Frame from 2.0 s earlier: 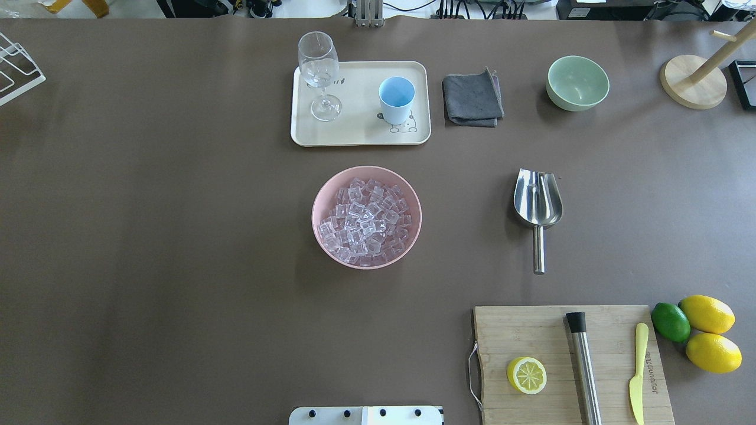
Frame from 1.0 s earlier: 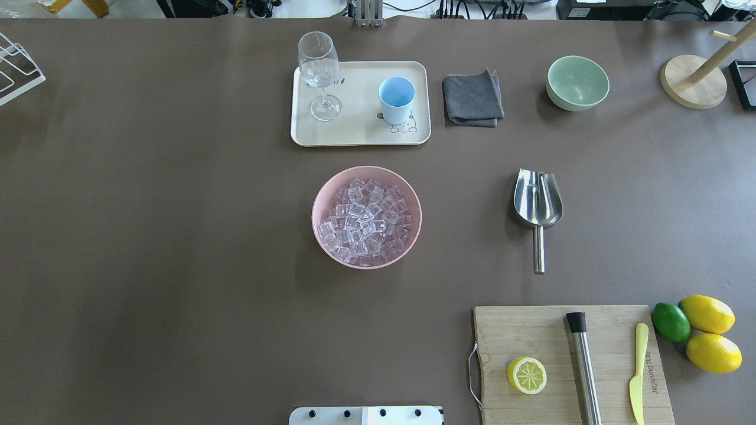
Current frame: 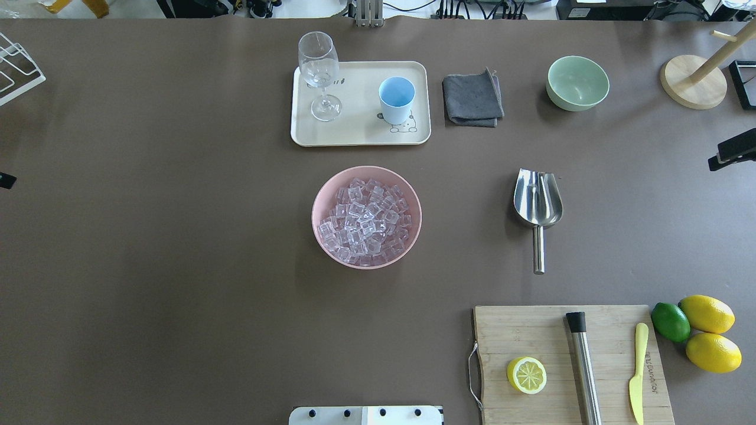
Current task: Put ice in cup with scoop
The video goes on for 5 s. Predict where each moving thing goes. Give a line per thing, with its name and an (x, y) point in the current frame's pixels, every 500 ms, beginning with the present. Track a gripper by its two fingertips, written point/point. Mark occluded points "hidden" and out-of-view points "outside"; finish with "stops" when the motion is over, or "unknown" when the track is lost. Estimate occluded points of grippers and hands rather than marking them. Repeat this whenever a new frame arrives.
robot's left gripper: outside/(12, 184) (58, 175)/(75, 205) (127, 192)/(135, 229) (177, 192)/(182, 230) (232, 204)/(236, 247) (262, 219)/(266, 262) (273, 210)/(279, 252) (288, 209)/(294, 250) (293, 210)/(299, 250) (298, 210)/(304, 250) (300, 218)/(306, 257)
robot's right gripper: (714, 167)/outside (626, 200)/(675, 207) (556, 241)/(604, 242) (543, 254)/(591, 254) (533, 259)/(579, 259) (526, 260)/(567, 260) (522, 259)/(556, 260) (525, 261)/(552, 263) (526, 261)/(551, 263) (526, 262)/(548, 264) (531, 264)/(541, 265)

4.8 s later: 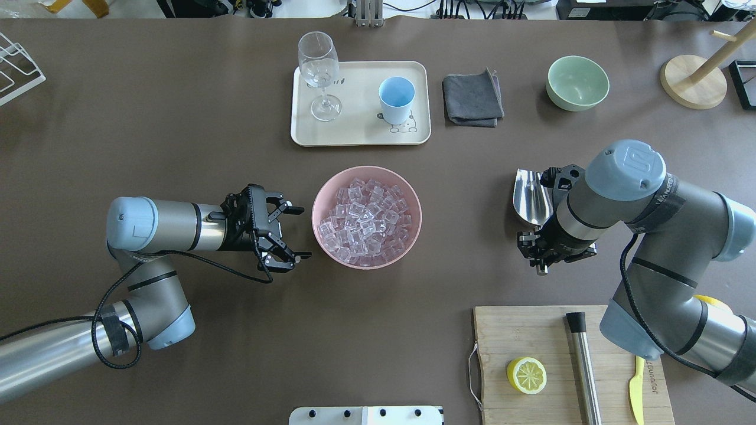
metal ice scoop: (537, 209) (546, 191) (555, 173) (562, 159) (557, 163) (538, 182) (516, 200) (495, 203) hidden hidden hidden
robot's right gripper: (531, 263)/(541, 264) (531, 264)/(541, 265) (557, 250)/(568, 248) (602, 210)/(611, 204) (611, 210)/(617, 201) (605, 214)/(609, 203) (593, 236)/(597, 225) (558, 233)/(564, 223) (511, 236)/(518, 227) (488, 259)/(495, 248) (485, 266)/(492, 255)

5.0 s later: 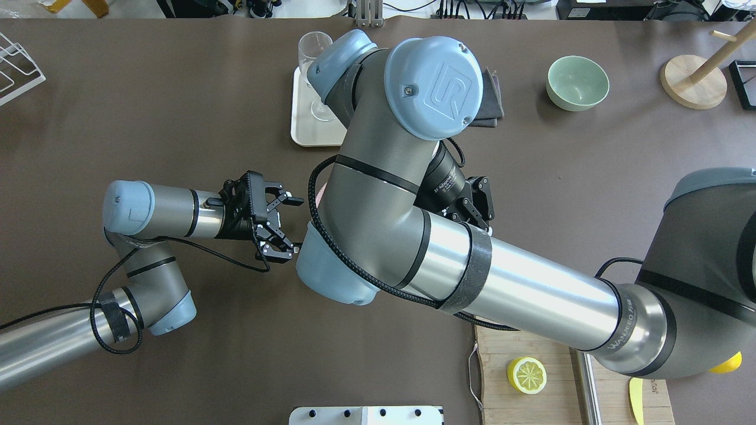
pink bowl of ice: (366, 217) hidden hidden hidden hidden hidden (365, 218) (357, 220) (354, 225) (356, 231) (360, 235)
robot's right gripper: (485, 266)/(492, 255) (481, 265)/(488, 254) (472, 264)/(479, 253) (460, 259)/(467, 248) (451, 259)/(457, 249) (442, 260)/(449, 250) (446, 255)/(451, 245) (440, 253)/(444, 243) (440, 256)/(443, 246) (451, 261)/(453, 250) (452, 261)/(454, 250)

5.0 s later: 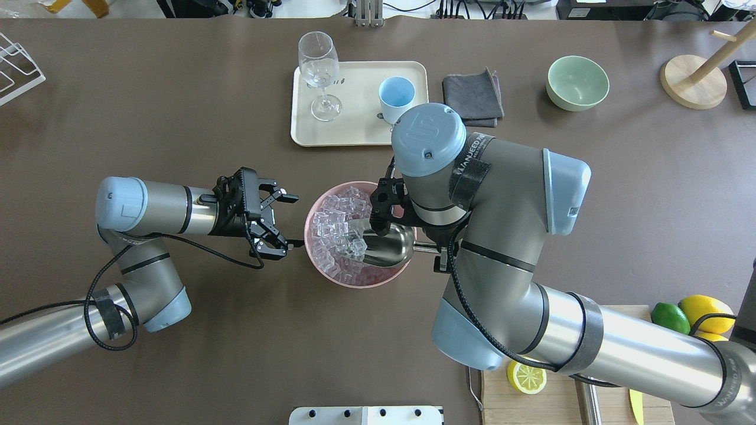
metal ice scoop: (386, 246) (385, 246) (383, 245) (381, 238) (378, 225) (374, 205) (373, 192) (371, 184) (394, 157) (434, 135) (466, 119)
small cluster of clear ice cubes: (353, 246) (350, 246) (346, 245) (345, 238) (345, 224) (349, 204) (369, 197) (374, 189) (395, 162) (431, 139) (460, 123)
robot's left gripper: (294, 205)/(299, 244) (294, 205)/(299, 244) (294, 204)/(299, 244) (293, 203)/(299, 243) (292, 200)/(297, 240) (292, 199)/(296, 239) (292, 198)/(296, 238) (289, 196)/(293, 236) (264, 190)/(268, 230) (209, 188)/(218, 228) (87, 172)/(108, 206)
robot's right gripper: (452, 261)/(454, 250) (453, 261)/(454, 251) (449, 261)/(450, 251) (446, 260)/(447, 249) (448, 247)/(448, 236) (441, 234)/(442, 223) (437, 225)/(439, 215) (432, 221)/(435, 211) (444, 209)/(449, 200) (470, 200)/(479, 195) (482, 185)/(492, 182)

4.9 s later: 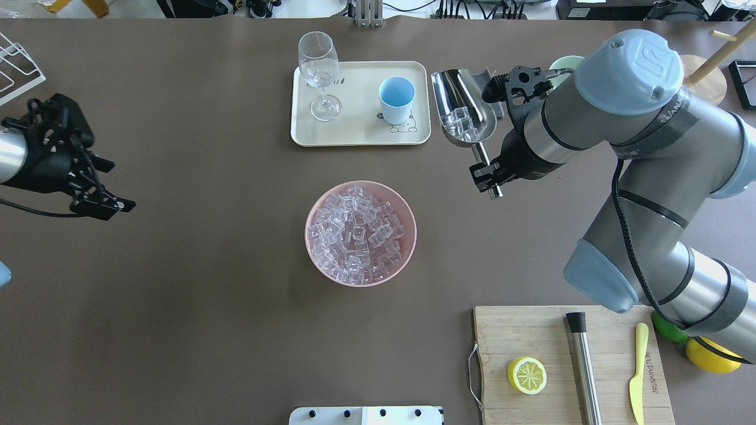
metal ice scoop: (468, 118) (459, 123) (449, 129) (429, 122) (415, 118) (410, 116) (404, 111) stops
small cluster of clear ice cubes: (462, 122) (455, 126) (447, 131) hidden hidden hidden hidden hidden hidden hidden hidden
robot's left gripper: (119, 173)/(137, 208) outside/(0, 205) outside outside outside outside outside outside stops
robot's right gripper: (479, 189)/(490, 185) (484, 186)/(494, 183) (471, 197)/(481, 195) (446, 181)/(457, 179) (424, 167)/(436, 166) (425, 169)/(437, 168) (412, 153)/(424, 153) stops

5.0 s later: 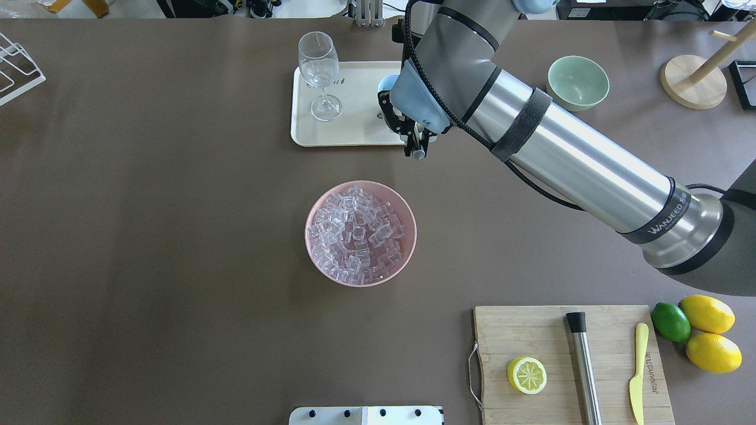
metal ice scoop: (402, 110) (417, 123) (468, 149) (522, 177) (555, 194) (553, 202) (547, 210) (543, 214) stops
robot's right gripper: (408, 156)/(420, 157) (424, 167)/(436, 167) (504, 213)/(516, 212) (554, 246)/(566, 245) (565, 253)/(576, 252) (557, 262)/(568, 261) (550, 271)/(561, 271) (545, 272)/(555, 272) (545, 274)/(555, 274) (543, 275)/(555, 274) (530, 275)/(567, 273)

